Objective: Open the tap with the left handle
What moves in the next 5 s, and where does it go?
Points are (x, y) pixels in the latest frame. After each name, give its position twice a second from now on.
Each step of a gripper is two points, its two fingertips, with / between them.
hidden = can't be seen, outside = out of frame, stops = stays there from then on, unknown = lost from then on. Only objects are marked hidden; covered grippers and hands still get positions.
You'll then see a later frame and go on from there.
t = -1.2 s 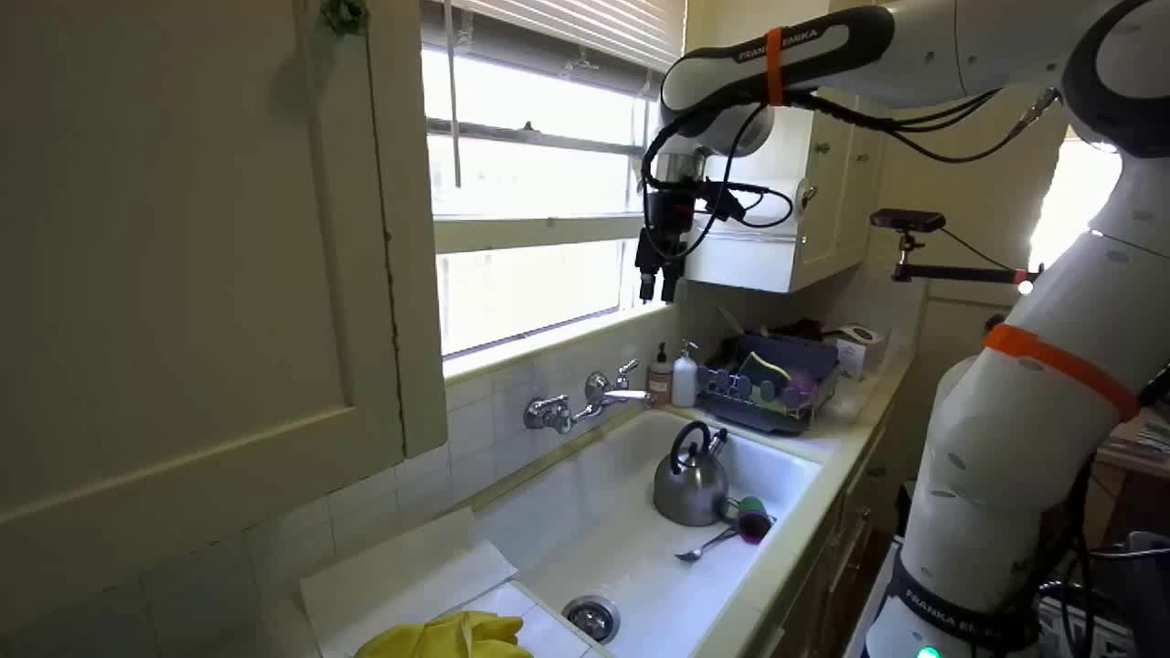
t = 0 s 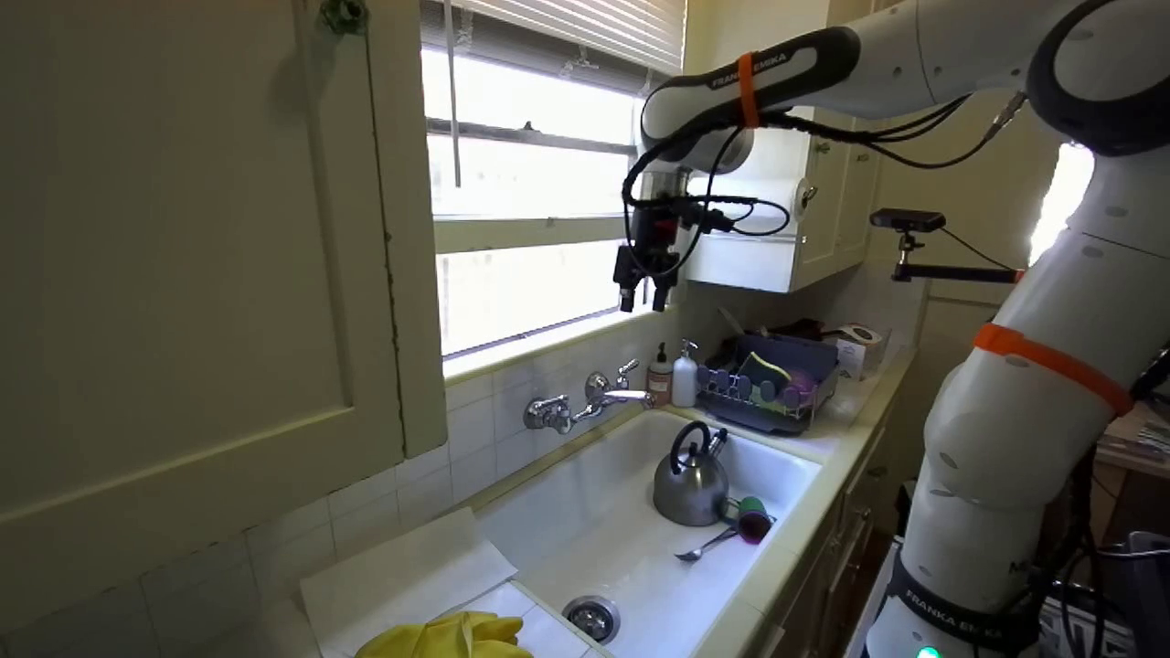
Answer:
gripper: (658, 312)/(630, 313) (625, 357)/(583, 358) (608, 383)/(563, 379) (597, 391)/(554, 384) (596, 391)/(553, 383) (589, 397)/(548, 389) (577, 405)/(536, 398) (563, 409)/(531, 403) (553, 412)/(537, 409) stops

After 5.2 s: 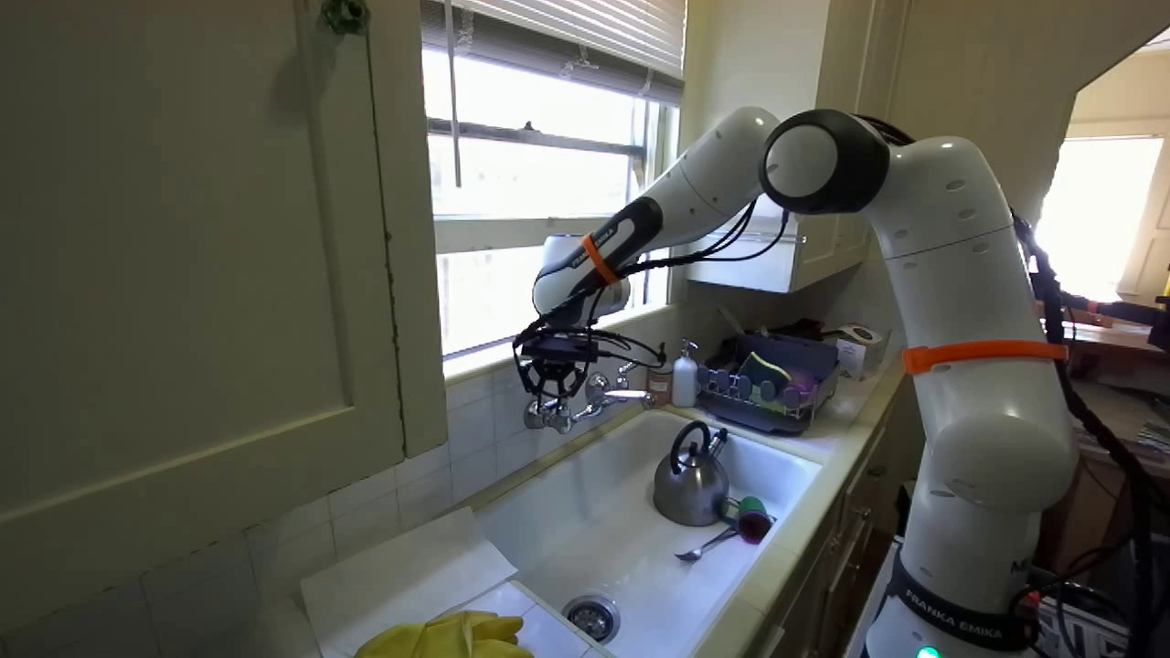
gripper: (557, 412)/(541, 411) (560, 413)/(544, 412) (576, 422)/(559, 422) (582, 427)/(565, 427) (581, 424)/(564, 424) (601, 412)/(562, 411) (608, 402)/(566, 402) (630, 384)/(591, 389) (643, 372)/(609, 379) (653, 364)/(621, 372) (667, 357)/(635, 366)

